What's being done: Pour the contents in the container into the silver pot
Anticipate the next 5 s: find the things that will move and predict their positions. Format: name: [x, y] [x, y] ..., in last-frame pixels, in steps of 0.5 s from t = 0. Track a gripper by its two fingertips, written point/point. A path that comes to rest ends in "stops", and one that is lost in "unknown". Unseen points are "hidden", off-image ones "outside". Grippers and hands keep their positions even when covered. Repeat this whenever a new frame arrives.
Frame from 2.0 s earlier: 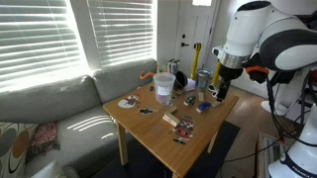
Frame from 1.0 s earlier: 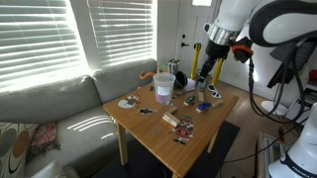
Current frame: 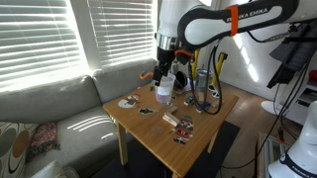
clear plastic container: [164, 88] [164, 88] [167, 88] [178, 86] [191, 84] [192, 83] [196, 77] [200, 71] [201, 69] stops
small purple object: [163, 97] [163, 97] [166, 97] [176, 94] [188, 93] [190, 92] [193, 86] [196, 81] [196, 79] stops
dark green toy car: [190, 100] [190, 100] [190, 100] [191, 100] [194, 101] [197, 103] stops
gripper: [165, 76]/[158, 85] [161, 87]/[156, 92] [162, 88]/[161, 88] [175, 81]/[175, 81] [190, 79]/[190, 79] [190, 80]/[190, 80] [195, 74]/[194, 74] [202, 66]/[202, 66] [204, 64]/[204, 64] [204, 63]/[204, 63] [208, 63]/[209, 63]

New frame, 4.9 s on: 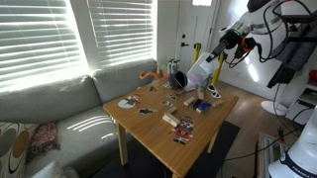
clear plastic container: [202, 69] [202, 68] [202, 68] [202, 68] [202, 68] [204, 66] [204, 66] [206, 66] [207, 65] [205, 63] [204, 63]
small purple object: [197, 78] [196, 78] [196, 77] [196, 77] [196, 78] [197, 76] [197, 76] [200, 76] [201, 74] [200, 71] [202, 68]
gripper: [207, 63]/[208, 62] [209, 63]/[209, 63] [208, 62]/[209, 62] [208, 63]/[208, 63] [210, 64]/[210, 63] [213, 63]/[214, 62] [213, 62]/[213, 62] [216, 63]/[217, 63] [218, 62]/[219, 62] [216, 60]/[217, 60] [213, 60]/[214, 60]

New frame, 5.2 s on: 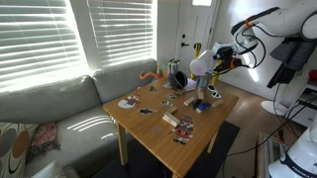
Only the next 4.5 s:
clear plastic container: [203, 63] [204, 63] [203, 59] [202, 55] [186, 51] [176, 66] [174, 77] [172, 83] [171, 86] [170, 89]
gripper: [214, 60]/[214, 59] [215, 60]/[215, 59] [215, 58]/[216, 58] [212, 52]/[213, 51] [195, 47]/[195, 47] [180, 62]/[181, 62] [177, 75]/[177, 76] [172, 84]/[172, 85] [172, 81]/[172, 84] [192, 54]/[194, 58]

